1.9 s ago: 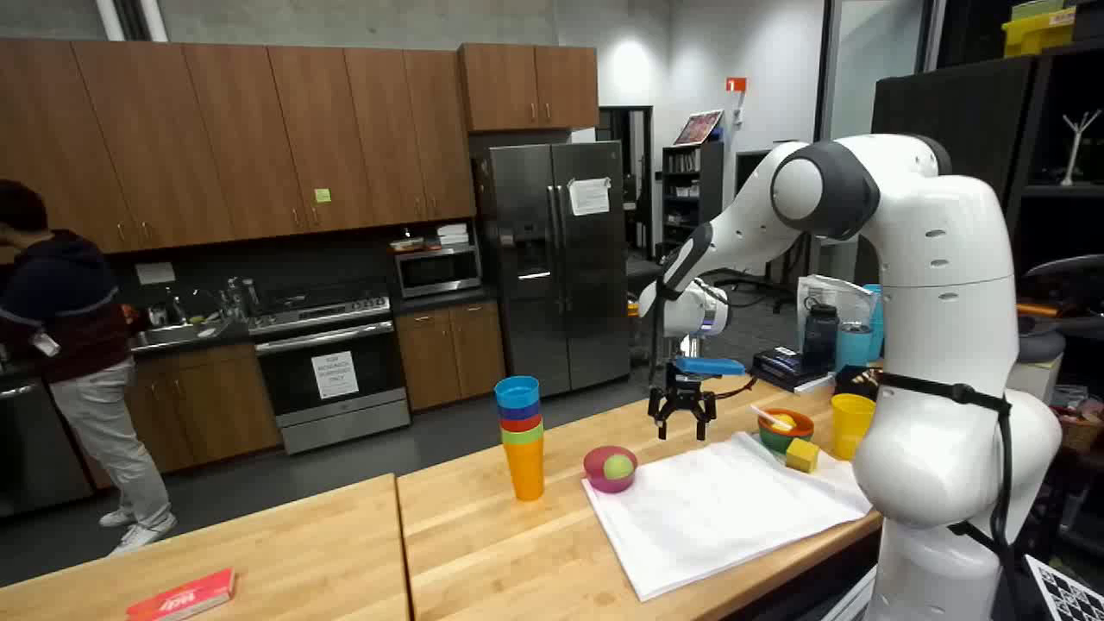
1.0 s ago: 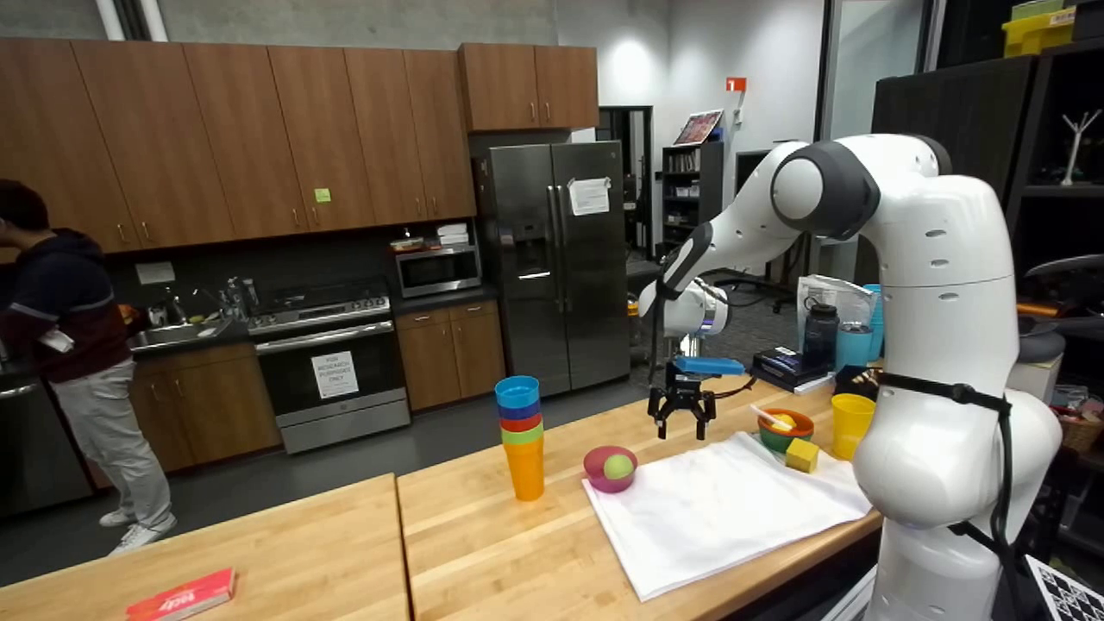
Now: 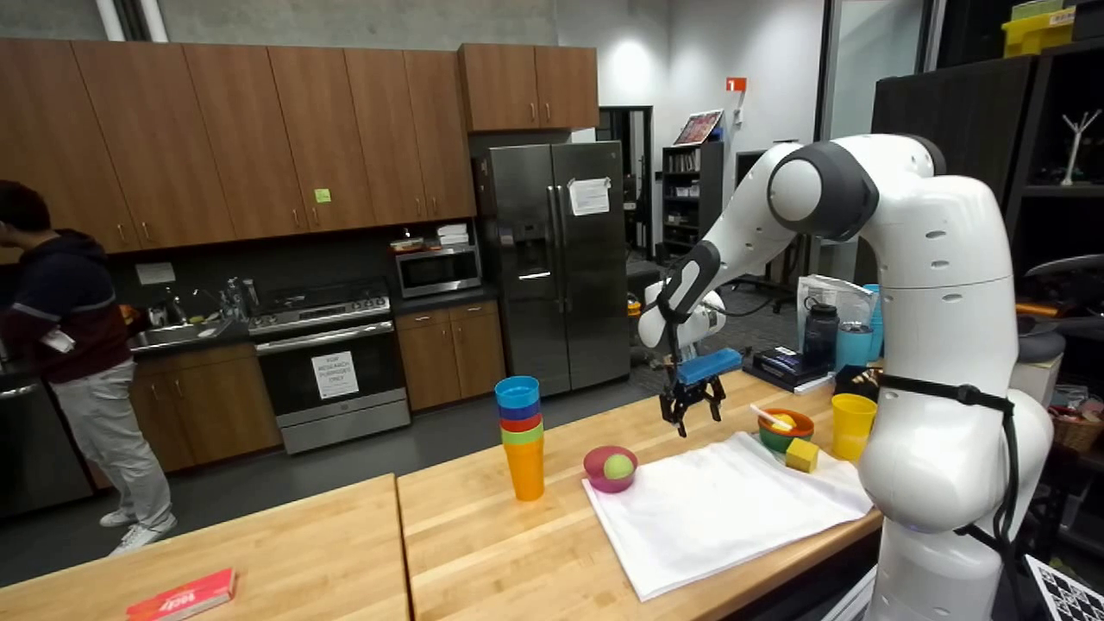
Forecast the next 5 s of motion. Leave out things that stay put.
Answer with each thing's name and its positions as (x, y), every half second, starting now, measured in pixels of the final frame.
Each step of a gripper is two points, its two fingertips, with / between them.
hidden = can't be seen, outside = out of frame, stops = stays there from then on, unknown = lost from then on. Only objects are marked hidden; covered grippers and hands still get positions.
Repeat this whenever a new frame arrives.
gripper: (716, 422)/(685, 436) (717, 420)/(686, 435) (717, 420)/(686, 435) (717, 420)/(686, 435) (717, 420)/(686, 435) (717, 420)/(686, 435) (717, 420)/(686, 435) (727, 392)/(697, 408) (763, 357)/(730, 373) (779, 357)/(744, 372) (779, 357)/(744, 372)

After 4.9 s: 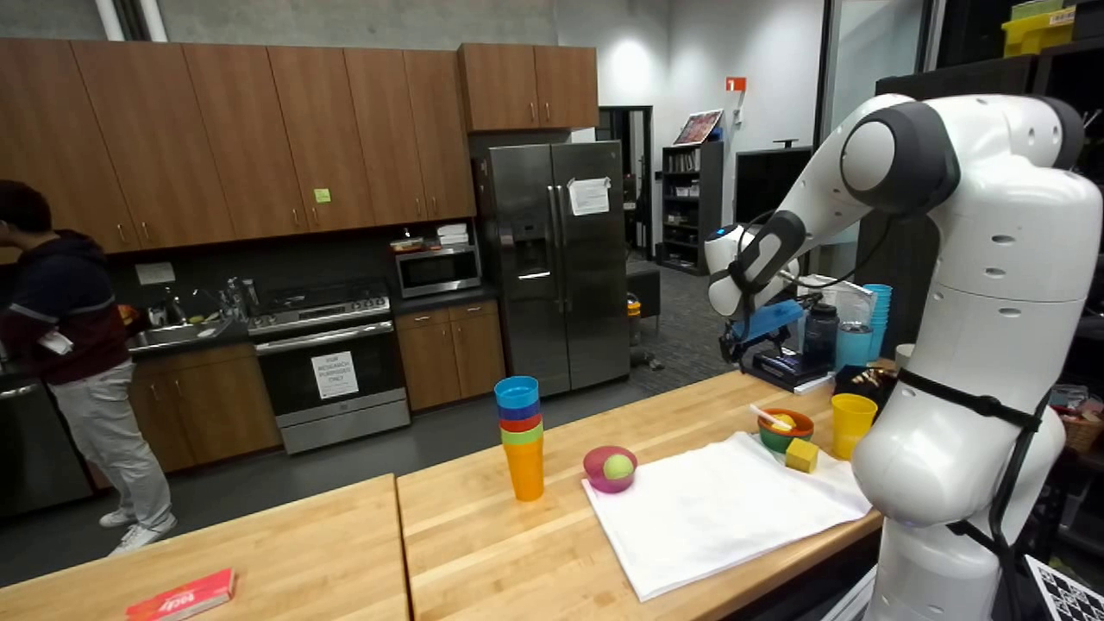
gripper: (779, 357)/(744, 372) (779, 357)/(744, 372) (779, 357)/(744, 372) (779, 357)/(744, 372) (779, 357)/(744, 372) (779, 357)/(744, 372) (779, 357)/(744, 372) (779, 357)/(744, 372) (776, 358)/(742, 373) (792, 367)/(755, 382) (816, 381)/(778, 398)

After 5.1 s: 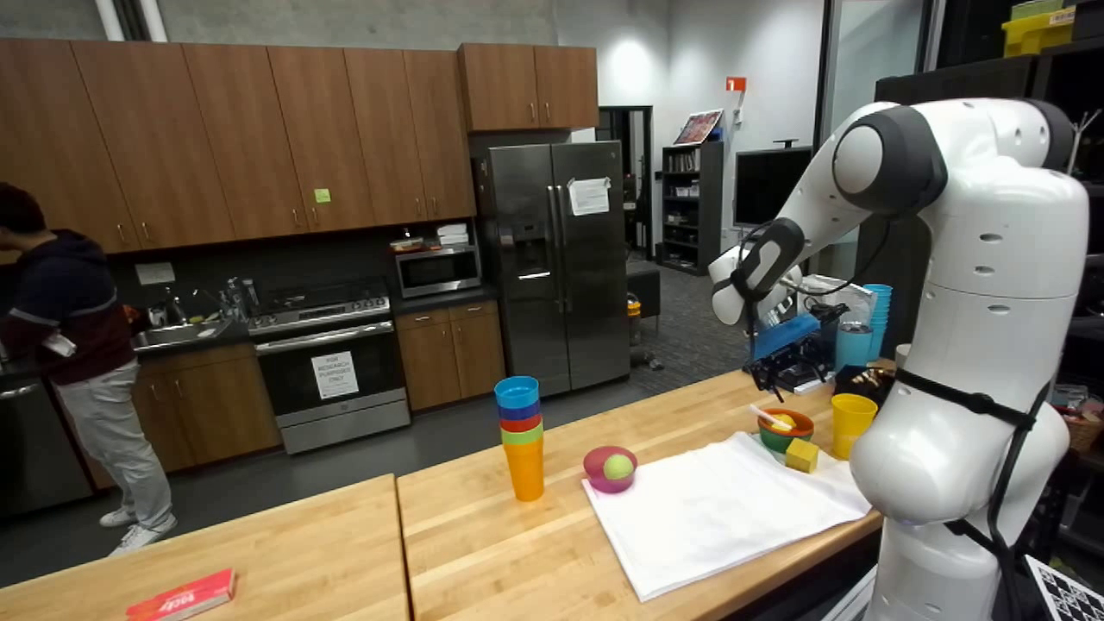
gripper: (822, 383)/(784, 401) (839, 393)/(801, 412) (836, 393)/(799, 412) (836, 393)/(799, 412) (839, 390)/(800, 408) (846, 381)/(802, 392) (846, 382)/(800, 386) (846, 385)/(799, 389) (870, 405)/(821, 409) (874, 416)/(826, 419) (862, 431)/(815, 430)

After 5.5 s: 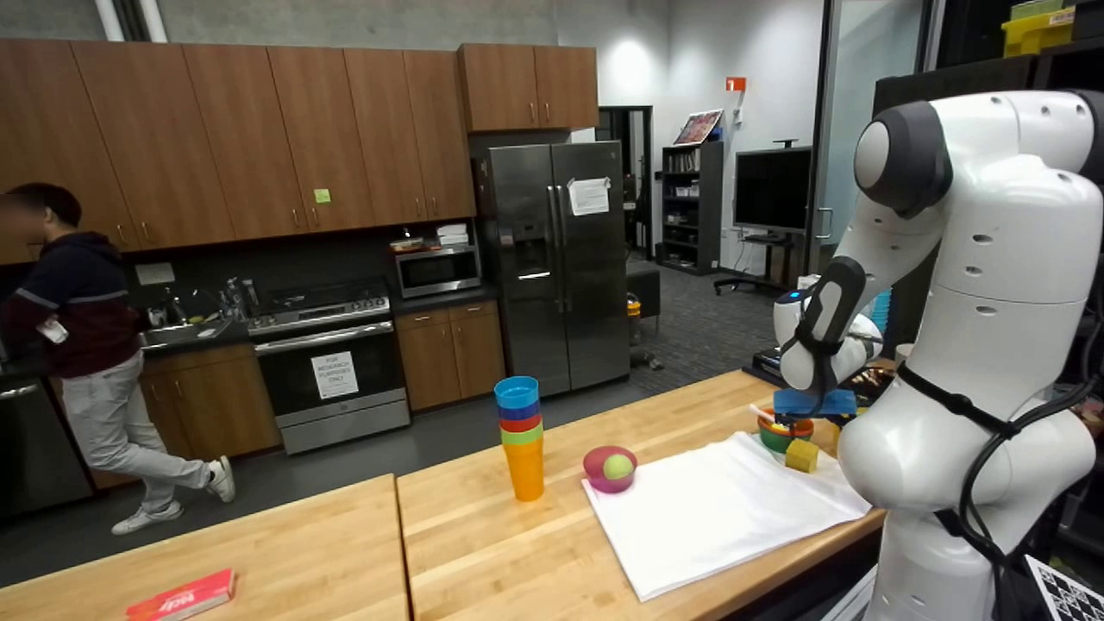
gripper: (841, 440)/(795, 438) (829, 443)/(784, 441) (830, 445)/(786, 444) (828, 446)/(785, 445) (824, 447)/(782, 446) (818, 451)/(790, 452) (820, 451)/(792, 453) (821, 434)/(792, 438) (823, 409)/(787, 416) stops

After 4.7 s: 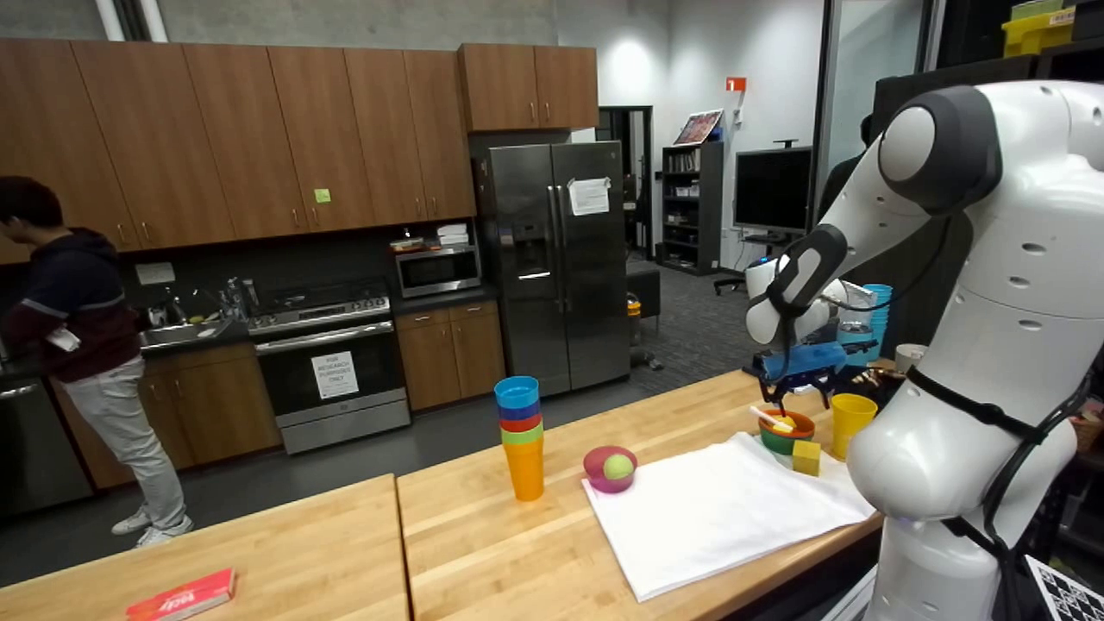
gripper: (825, 407)/(785, 415) (838, 412)/(795, 423) (875, 422)/(832, 436) (889, 423)/(846, 437) (874, 428)/(830, 437) (849, 426)/(806, 432) (828, 437)/(786, 443) (833, 450)/(790, 455) (834, 452)/(791, 457) (826, 453)/(794, 457) (809, 450)/(783, 453)

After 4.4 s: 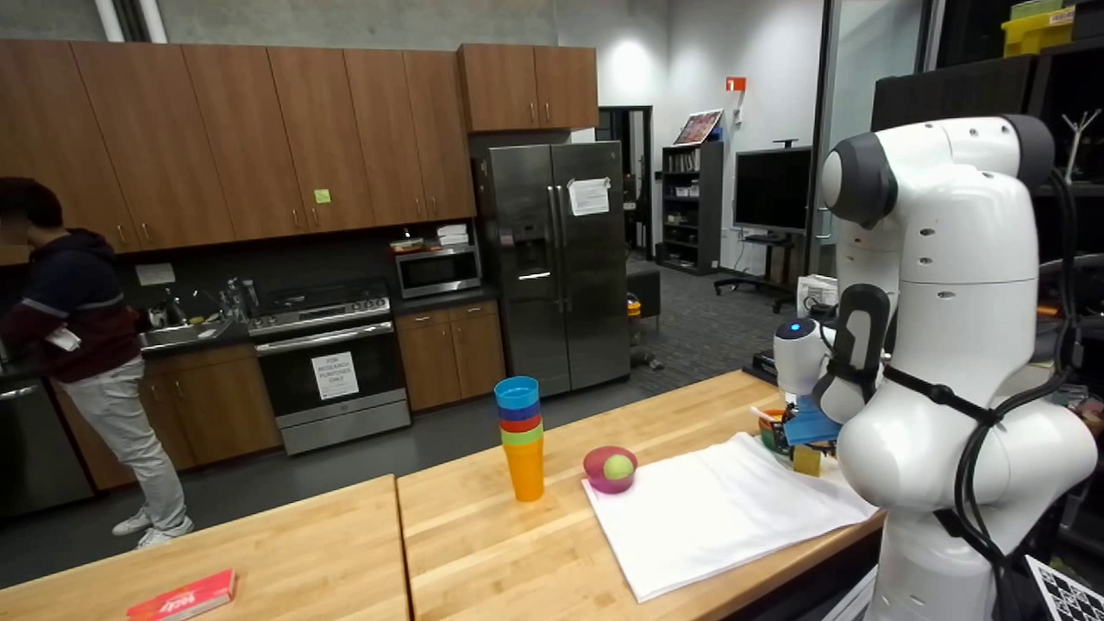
yellow block: (807, 459) (797, 461) (787, 463) (779, 464) stops
gripper: (829, 452)/(792, 457) (812, 450)/(785, 452) (795, 471)/(768, 475) (804, 462)/(779, 469) (810, 457)/(776, 466) (810, 456)/(771, 465) (805, 459)/(766, 466) (787, 455)/(749, 459) (782, 466)/(749, 469) (778, 473)/(756, 476) (778, 479)/(757, 482)

